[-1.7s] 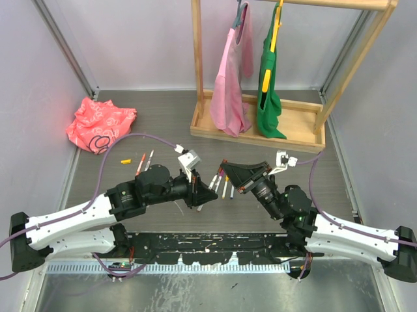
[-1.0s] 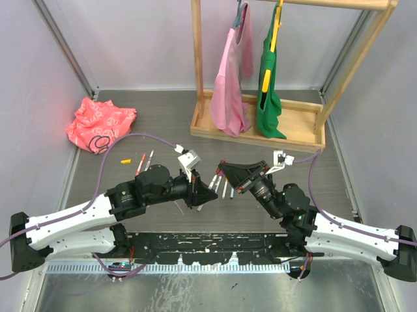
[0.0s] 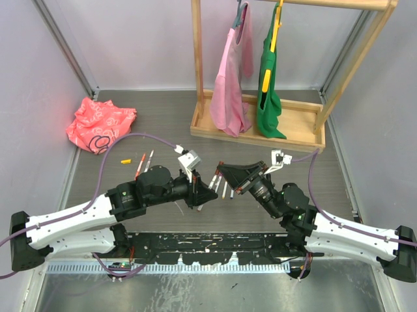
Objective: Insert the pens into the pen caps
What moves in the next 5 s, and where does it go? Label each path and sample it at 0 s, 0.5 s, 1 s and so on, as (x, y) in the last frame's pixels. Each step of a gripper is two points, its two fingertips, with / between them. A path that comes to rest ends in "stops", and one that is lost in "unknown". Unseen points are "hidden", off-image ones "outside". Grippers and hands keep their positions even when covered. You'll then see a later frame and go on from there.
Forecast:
white pen with brown end: (208, 191) (207, 189) (207, 188) (205, 189) (204, 187) (207, 188) (208, 189) (204, 191) (201, 193) (201, 190) (198, 172)
brown pen cap: (218, 168) (216, 170) (213, 172) (212, 173) (211, 169) (214, 171) (215, 173) (213, 174) (211, 176) (213, 174) (207, 154)
robot's left gripper: (215, 191)/(216, 193) (215, 189)/(216, 190) (213, 186)/(215, 188) (212, 187)/(213, 188) (213, 186)/(215, 187) (216, 190)/(218, 191) (217, 186)/(218, 187) (214, 184)/(216, 185) (205, 190)/(207, 191) (211, 187)/(212, 188) (207, 168)/(208, 169)
robot's right gripper: (218, 166)/(220, 165) (215, 167)/(217, 166) (213, 170)/(214, 169) (214, 173)/(216, 172) (223, 161)/(230, 159) (211, 162)/(219, 160) (212, 162)/(214, 161) (208, 163)/(210, 163) (202, 170)/(205, 170) (210, 166)/(213, 166) (210, 163)/(218, 160)

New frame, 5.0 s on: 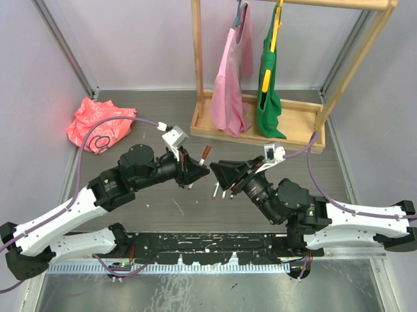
white pen with brown end: (198, 170) (197, 178) (200, 184) (208, 182) (211, 183) stops
brown pen cap: (206, 152) (203, 161) (206, 169) hidden hidden hidden hidden (217, 172) stops
robot's left gripper: (206, 167)/(208, 169) (201, 176)/(203, 177) (201, 184)/(203, 184) (209, 183)/(211, 183) (211, 182)/(214, 182) (210, 181)/(214, 182) (199, 156)/(205, 157) (157, 153)/(163, 153) (141, 161)/(147, 160) (143, 167)/(149, 165) (146, 166)/(149, 165)
robot's right gripper: (211, 162)/(219, 160) (212, 185)/(228, 181) (230, 191)/(250, 191) (236, 194)/(254, 197) (236, 197)/(254, 200) (235, 197)/(254, 200) (234, 198)/(252, 200) (231, 200)/(250, 202) (230, 204)/(249, 204) stops

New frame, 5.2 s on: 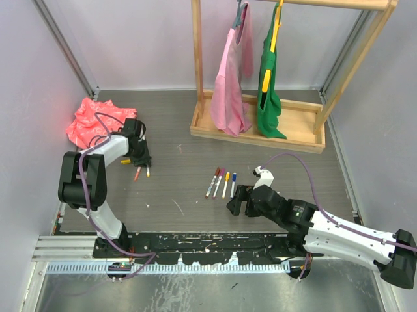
yellow pen cap: (126, 161) (126, 161) (126, 161) (127, 161) (130, 159) (132, 158) (165, 178) (196, 197) stops
robot's left gripper: (146, 166)/(150, 165) (131, 153)/(137, 150) (121, 159)/(131, 152) (121, 161)/(131, 153) (124, 160)/(128, 157) (127, 156)/(129, 155) (171, 162)/(173, 162) (196, 190)/(198, 190) (196, 191)/(200, 191) (183, 174)/(190, 174) (145, 165)/(153, 163)

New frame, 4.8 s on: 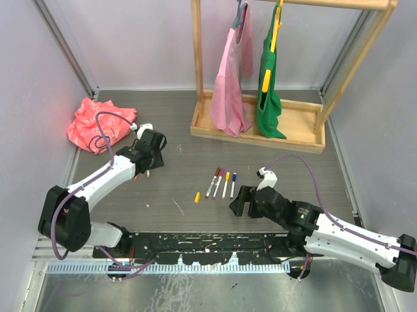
white pen with yellow end: (147, 163) (147, 163) (148, 163) (149, 163) (167, 165) (189, 168) (211, 171) (211, 169) (210, 169) (203, 170) (174, 168)
robot's left gripper: (151, 163)/(159, 162) (142, 167)/(149, 165) (145, 163)/(150, 162) (147, 162)/(149, 162) (181, 160)/(182, 160) (208, 173)/(210, 173) (211, 171)/(212, 171) (210, 170)/(213, 169) (210, 170)/(214, 169) (211, 171)/(212, 171) (173, 165)/(174, 165)
robot's right gripper: (230, 206)/(249, 205) (230, 206)/(249, 206) (231, 206)/(250, 206) (232, 206)/(250, 206) (220, 194)/(238, 194) (205, 182)/(217, 182) (206, 182)/(212, 182) (207, 182)/(210, 182) (206, 182)/(208, 182) (206, 182)/(208, 182) (200, 184)/(210, 182)

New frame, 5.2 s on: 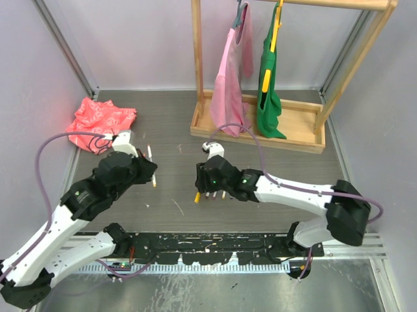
yellow pen cap: (197, 197) (197, 197) (197, 198) (198, 200) (198, 205) (198, 208) (197, 211) (197, 213) (199, 208) (202, 197) (205, 186)
white pen with yellow end: (152, 166) (124, 172) (123, 175) (122, 177) (122, 177) (122, 177) (122, 177) (122, 177) (126, 178) (135, 180) (144, 183)
robot's left gripper: (153, 165)/(154, 165) (126, 171)/(127, 171) (124, 176)/(125, 176) (124, 176)/(125, 176) (124, 176)/(125, 176) (124, 176)/(125, 176) (124, 176)/(125, 176) (124, 176)/(125, 176) (124, 176)/(125, 176) (125, 176)/(127, 176) (138, 179)/(139, 180)
robot's right gripper: (197, 184)/(207, 181) (194, 190)/(203, 186) (198, 193)/(205, 189) (197, 199)/(201, 196) (201, 204)/(204, 202) (203, 209)/(207, 207) (197, 209)/(204, 205) (191, 211)/(201, 206) (193, 214)/(199, 210) (198, 212)/(199, 212) (203, 192)/(205, 192)

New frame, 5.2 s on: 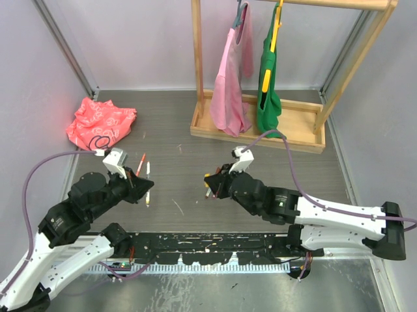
yellow pen cap: (207, 180) (201, 172) (195, 164) (191, 159) (190, 160) (188, 162) (185, 165) (183, 166) (184, 164) (187, 166) (187, 169)
white pen with yellow end: (148, 184) (159, 185) (169, 185) (177, 186) (179, 187) (181, 187) (181, 187) (180, 185) (181, 183) (183, 185) (184, 186)
robot's left gripper: (151, 181)/(152, 181) (170, 178)/(171, 179) (178, 181)/(178, 182) (183, 187)/(183, 188) (186, 188)/(186, 189) (186, 188)/(187, 189) (186, 188)/(186, 189) (185, 184)/(185, 185) (187, 182)/(187, 183) (189, 184)/(189, 184) (189, 184)/(190, 185)
robot's right gripper: (207, 178)/(208, 178) (195, 160)/(196, 160) (188, 158)/(189, 157) (192, 155)/(192, 154) (191, 156)/(191, 155) (188, 159)/(189, 158) (186, 163)/(186, 162) (182, 166)/(183, 165) (184, 171)/(189, 164) (187, 154)/(195, 147) (180, 159)/(184, 154)

